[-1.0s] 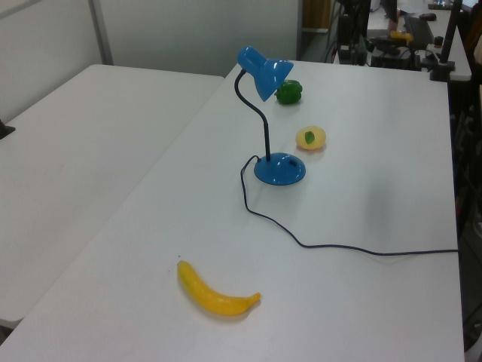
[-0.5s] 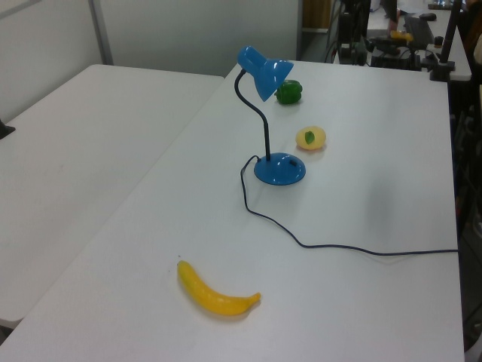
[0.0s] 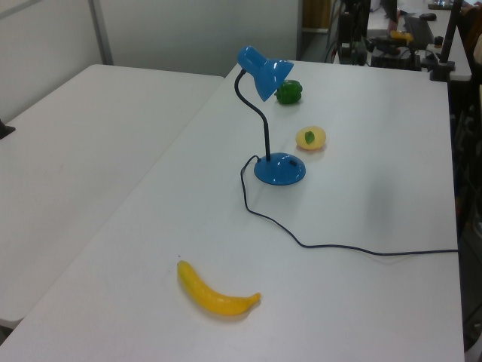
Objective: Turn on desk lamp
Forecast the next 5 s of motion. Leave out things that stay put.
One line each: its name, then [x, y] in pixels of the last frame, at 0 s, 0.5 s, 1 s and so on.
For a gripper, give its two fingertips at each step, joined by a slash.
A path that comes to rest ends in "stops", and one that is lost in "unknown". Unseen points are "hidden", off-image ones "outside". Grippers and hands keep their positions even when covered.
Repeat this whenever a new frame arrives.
gripper: [356, 41]/[346, 56] [356, 41]/[347, 55] [353, 50]/[349, 56] [352, 57]/[352, 57] [353, 82]/[353, 83] [348, 119]/[348, 119] [332, 152]/[332, 152] [311, 165]/[311, 165] [303, 162]/[303, 162] [297, 160]/[297, 160] [295, 160]/[295, 161]

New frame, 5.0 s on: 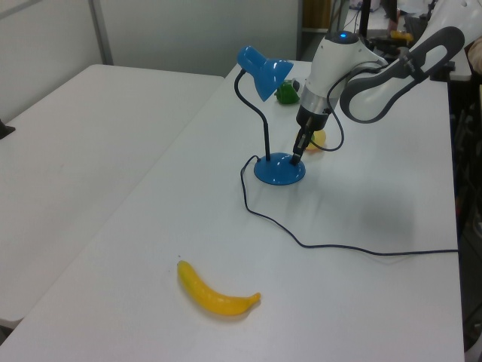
gripper: [296, 160]/[295, 161] [295, 161]/[295, 161] [292, 161]/[292, 161] [289, 161]/[289, 161] [288, 161]/[288, 161] [296, 160]/[296, 160] [322, 150]/[322, 150] [340, 105]/[340, 105] [344, 66]/[343, 68] [351, 54]/[346, 61] [353, 43]/[344, 58]

